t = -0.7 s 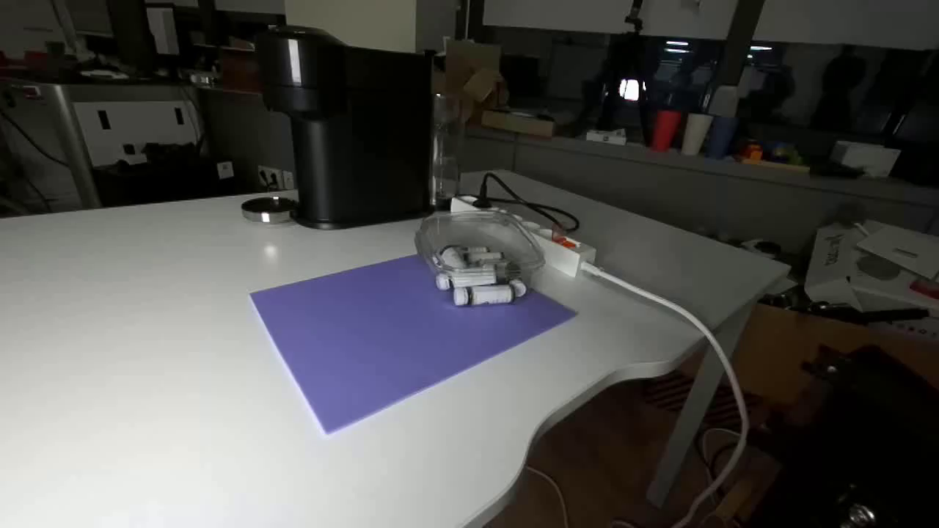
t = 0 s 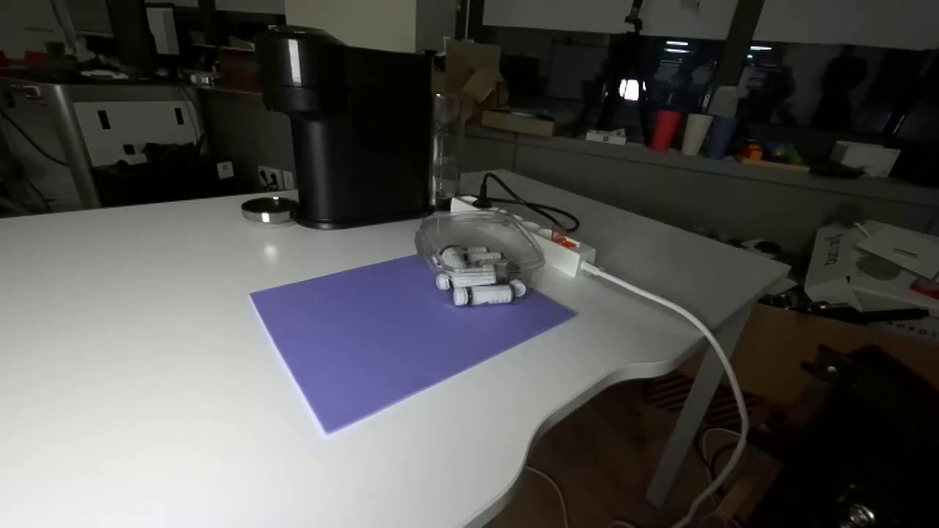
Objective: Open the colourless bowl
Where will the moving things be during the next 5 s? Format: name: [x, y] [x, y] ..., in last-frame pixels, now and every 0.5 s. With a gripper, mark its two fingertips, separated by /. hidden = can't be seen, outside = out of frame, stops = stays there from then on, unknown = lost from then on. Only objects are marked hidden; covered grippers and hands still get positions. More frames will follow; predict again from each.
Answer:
black two-finger gripper: outside outside [514, 3]/[591, 9] [517, 82]/[592, 89] [502, 103]/[577, 110] [504, 126]/[574, 135] [516, 157]/[583, 164] [517, 184]/[580, 188] [508, 205]/[568, 208] [491, 209]/[551, 211] [489, 215]/[544, 217]

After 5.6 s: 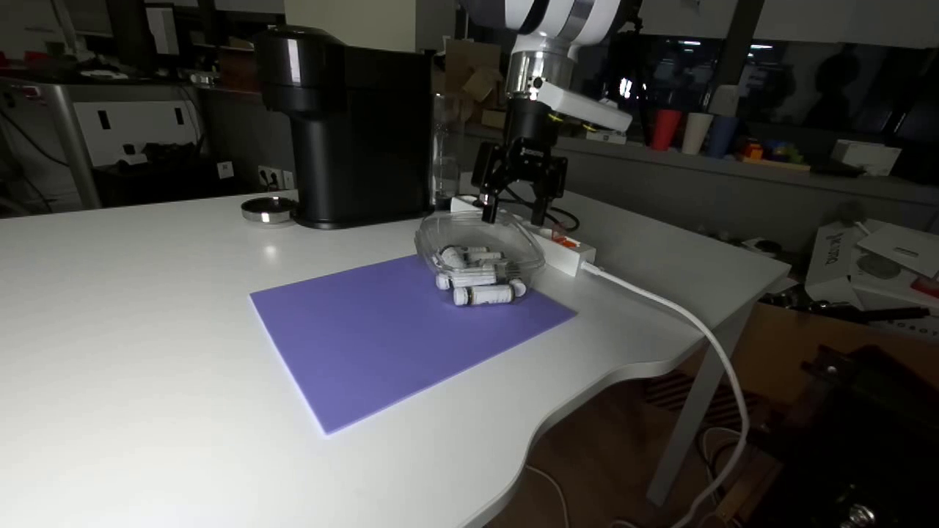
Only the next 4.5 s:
clear plastic lid: [478, 239] [478, 239] [476, 238] [473, 237] [460, 234] [444, 228] [423, 217] [410, 221] [374, 233] [344, 286]
clear plastic bowl with glue sticks: [480, 261] [480, 261] [479, 261] [478, 261] [474, 261] [463, 261] [449, 260] stops
black two-finger gripper: [487, 221]/[537, 224] [480, 226]/[529, 229] [473, 224]/[521, 226] [466, 223]/[512, 223] [455, 218]/[496, 218] [445, 215]/[482, 215] [428, 214]/[461, 214] [404, 221]/[435, 218] [383, 250]/[408, 236] [360, 279]/[382, 247]

